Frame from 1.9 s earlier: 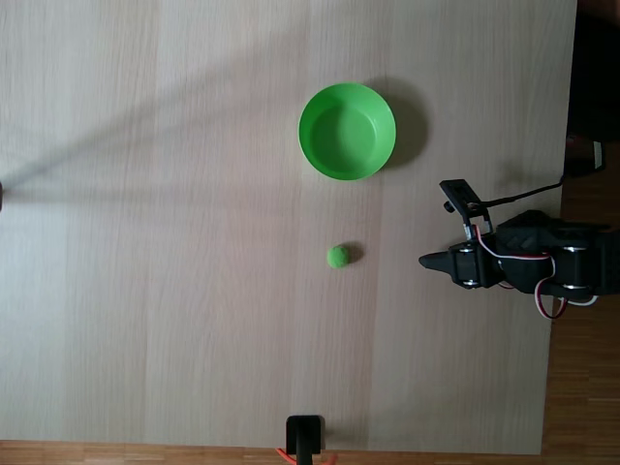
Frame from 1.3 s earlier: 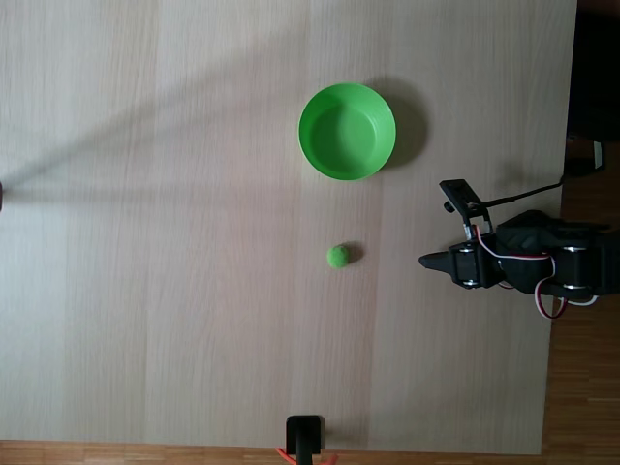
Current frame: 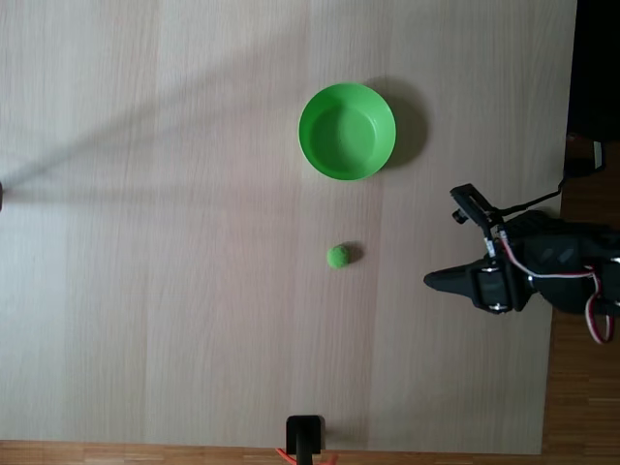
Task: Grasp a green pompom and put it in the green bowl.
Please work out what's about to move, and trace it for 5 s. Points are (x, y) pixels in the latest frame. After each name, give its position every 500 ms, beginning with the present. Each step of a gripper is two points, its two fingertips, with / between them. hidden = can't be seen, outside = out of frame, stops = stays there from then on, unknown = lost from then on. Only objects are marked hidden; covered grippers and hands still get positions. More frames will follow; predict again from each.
gripper: (425, 276)/(425, 276) (384, 286)/(384, 286) (363, 245)/(363, 245) (351, 262)/(332, 266) (352, 257)/(320, 265) (358, 250)/(321, 258) (359, 250)/(323, 258) (360, 250)/(325, 257) (353, 249)/(318, 256) (352, 249)/(325, 255) (352, 250)/(332, 254)

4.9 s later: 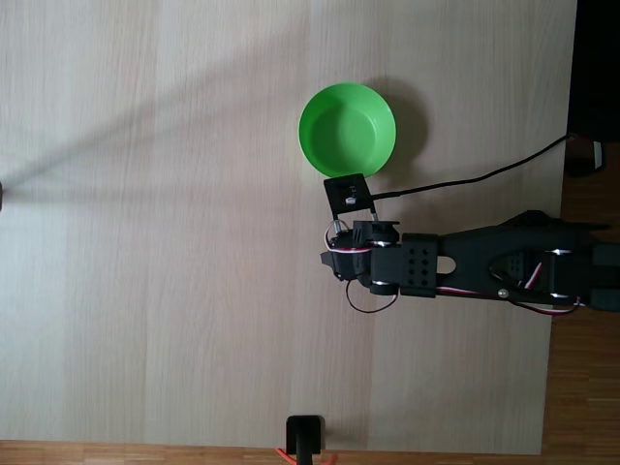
green pompom: hidden hidden (355, 210) (367, 164) (337, 155) (364, 117) (369, 125) stops
gripper: (352, 250)/(328, 255) (352, 250)/(345, 251) (346, 230)/(342, 231) (363, 149)/(360, 148) (370, 137)/(341, 132) (370, 177)/(350, 178) (403, 243)/(403, 243) (427, 255)/(427, 255) (414, 253)/(414, 253) stops

